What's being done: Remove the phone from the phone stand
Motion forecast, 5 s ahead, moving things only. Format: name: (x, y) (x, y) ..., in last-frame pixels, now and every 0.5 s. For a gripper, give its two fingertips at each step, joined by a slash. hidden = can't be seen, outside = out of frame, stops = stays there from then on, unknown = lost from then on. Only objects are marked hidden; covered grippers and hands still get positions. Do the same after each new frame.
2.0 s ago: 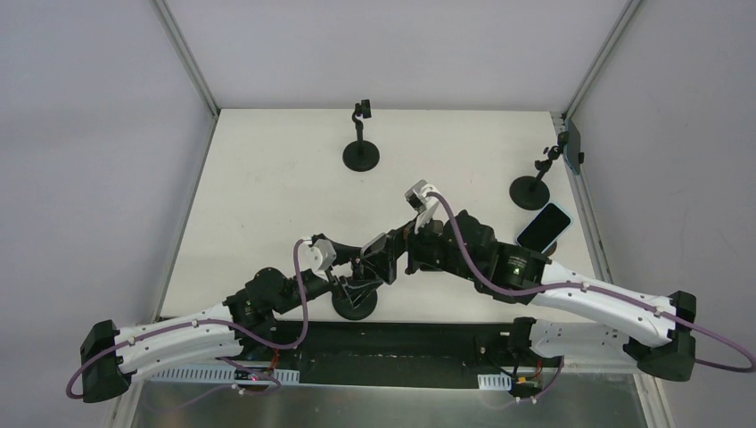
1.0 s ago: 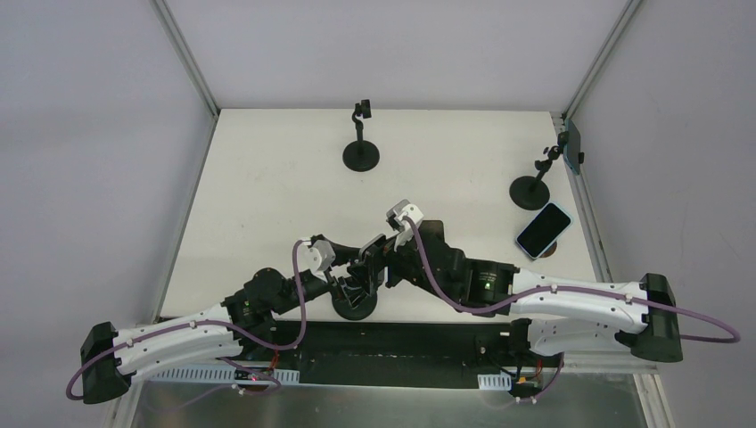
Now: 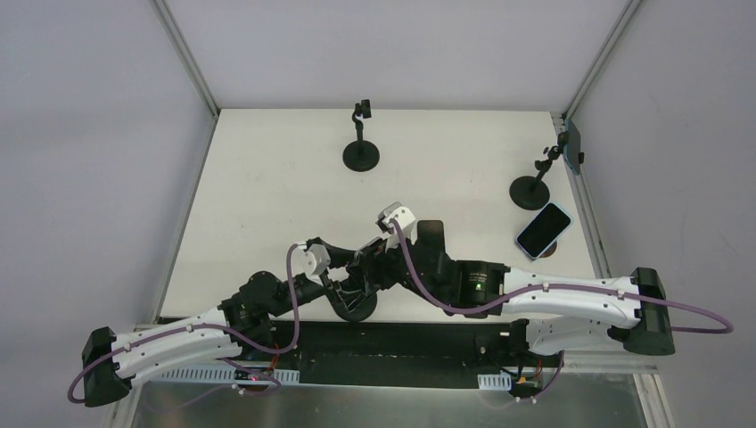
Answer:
black phone with silver back: (370, 262) (370, 262) (372, 261) (373, 259) (376, 252) (382, 251) (376, 252) stops
robot's left gripper: (364, 255)/(378, 283) (366, 257)/(378, 285) (368, 257)/(380, 286) (368, 256)/(380, 285) (364, 253)/(378, 281) (367, 261)/(377, 289) (365, 259)/(376, 285) (363, 251)/(380, 283) (359, 245)/(377, 272) stops
robot's right gripper: (349, 265)/(374, 248) (350, 267)/(374, 250) (352, 266)/(371, 245) (354, 261)/(371, 238) (353, 255)/(366, 231) (363, 259)/(372, 233) stops

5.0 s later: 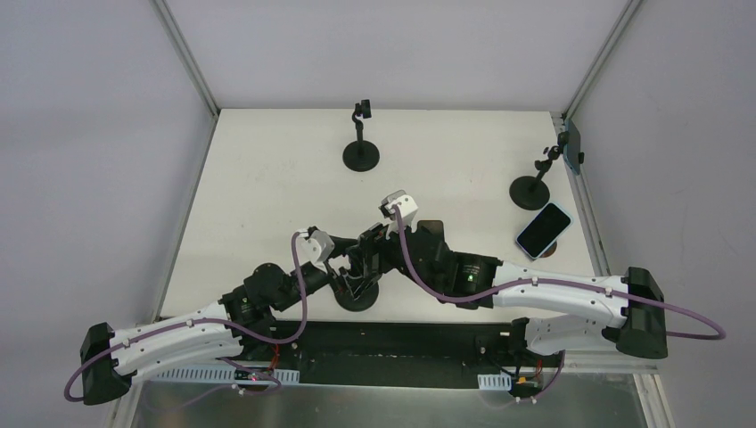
black phone with silver back: (371, 251) (372, 249) (377, 240) (378, 234) (388, 244) (402, 269) (398, 285) (399, 293) (400, 298) (402, 298) (410, 292)
black round-base phone stand: (358, 278) (358, 278) (364, 271) (367, 268) (371, 275) (377, 296) (374, 307) (375, 310) (376, 307) (378, 302) (376, 295)
robot's left gripper: (359, 240)/(379, 266) (360, 241)/(378, 264) (372, 236)/(389, 261) (371, 234)/(389, 257) (379, 244)/(393, 271) (388, 263)/(394, 288) (384, 270)/(389, 290) (387, 278)/(390, 296) (383, 276)/(387, 290) (381, 271)/(384, 281) (377, 266)/(381, 275)
robot's right gripper: (348, 250)/(372, 236) (348, 249)/(373, 236) (355, 233)/(377, 219) (353, 226)/(372, 212) (363, 239)/(380, 221) (370, 257)/(379, 247) (371, 264)/(382, 256) (373, 271)/(386, 263) (374, 273)/(387, 265) (377, 270)/(390, 262) (384, 265)/(396, 258)

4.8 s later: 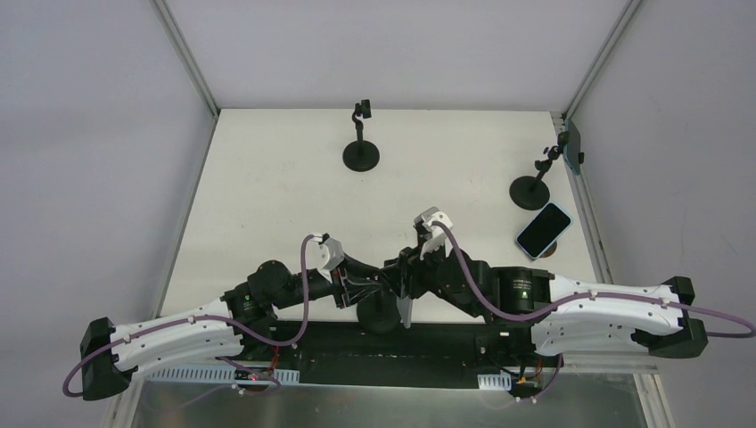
black phone with silver back: (405, 297) (417, 285) (437, 268) (422, 252) (398, 238) (403, 239) (405, 237) (401, 238) stops
black round-base phone stand: (379, 300) (370, 286) (343, 259) (324, 256) (311, 260) stops
robot's left gripper: (380, 269)/(383, 278) (370, 261)/(374, 269) (338, 231)/(345, 237) (320, 235)/(327, 241) (306, 238)/(314, 244) stops
robot's right gripper: (380, 270)/(392, 262) (401, 250)/(413, 246) (436, 233)/(449, 236) (423, 236)/(438, 238) (391, 230)/(405, 230) (397, 234)/(410, 233) (397, 231)/(411, 231) (398, 232)/(410, 233) (393, 232)/(408, 234) (389, 233)/(411, 237) (387, 234)/(415, 239)

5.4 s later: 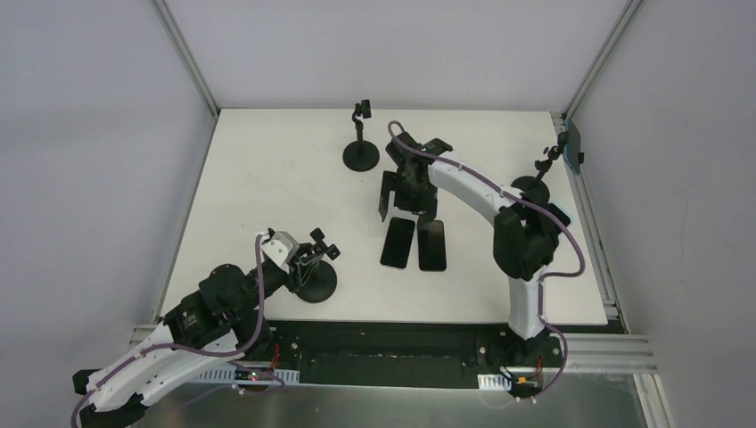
black round-base phone stand: (317, 265) (314, 236) (306, 188) (305, 153) stops
robot's left gripper: (314, 244)/(320, 250) (317, 214)/(324, 220) (298, 154)/(306, 157) (290, 116)/(297, 117) (296, 118)/(302, 119) (285, 116)/(309, 120) (253, 129)/(289, 129) (250, 202)/(284, 193) (266, 233)/(297, 225) (268, 242)/(299, 236) (270, 245)/(301, 239)
robot's right gripper: (386, 219)/(417, 224) (391, 225)/(424, 228) (405, 255)/(437, 259) (412, 270)/(443, 278) (413, 270)/(444, 278) (412, 272)/(443, 281) (417, 273)/(449, 282) (433, 250)/(468, 261) (479, 193)/(513, 216) (544, 164)/(571, 196) (576, 145)/(597, 179)

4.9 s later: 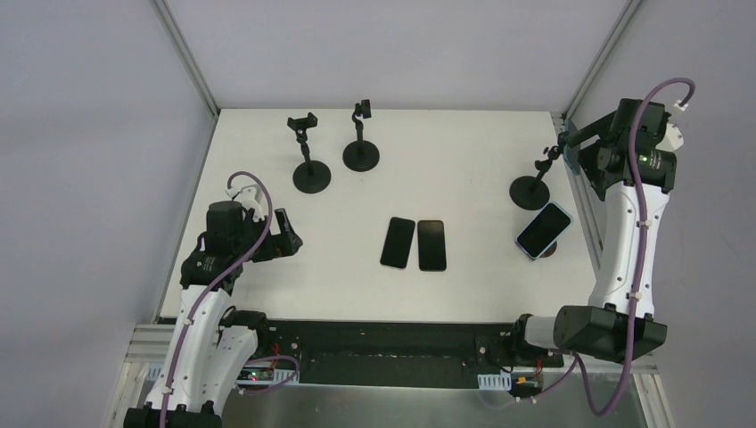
phone in light blue case: (543, 229) (543, 229) (543, 229) (543, 229) (543, 229) (543, 229) (543, 229) (543, 228) (540, 224) (523, 215) (473, 205)
robot's right gripper: (575, 147)/(596, 182) (571, 142)/(593, 173) (561, 176)/(578, 209) (544, 199)/(569, 229) (548, 207)/(574, 233) (545, 204)/(571, 228) (545, 209)/(571, 231) (546, 211)/(567, 228) (547, 204)/(570, 222) (525, 197)/(551, 212) (462, 187)/(490, 195)

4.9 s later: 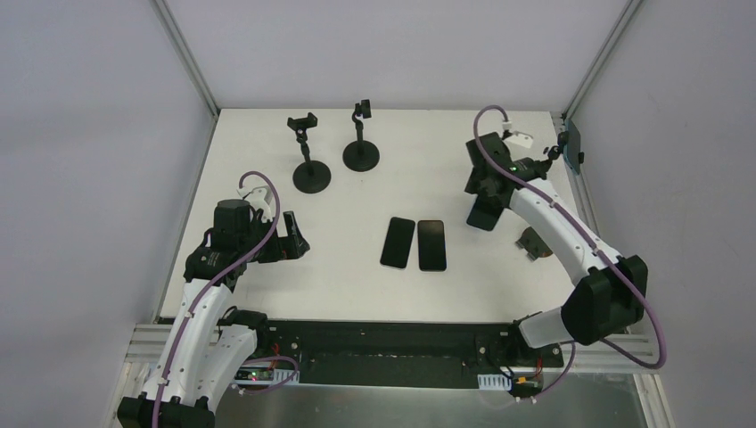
phone in light blue case: (488, 206) (442, 210) (401, 217) (360, 224) (360, 237) stops
robot's right gripper: (481, 189)/(509, 199) (386, 184)/(415, 187) (345, 211)/(372, 214) (343, 208)/(369, 211) (354, 221)/(376, 223) (363, 227)/(386, 229) (363, 228)/(393, 229) (355, 235)/(386, 233) (353, 234)/(385, 231) (395, 207)/(429, 210) (529, 159)/(559, 185)

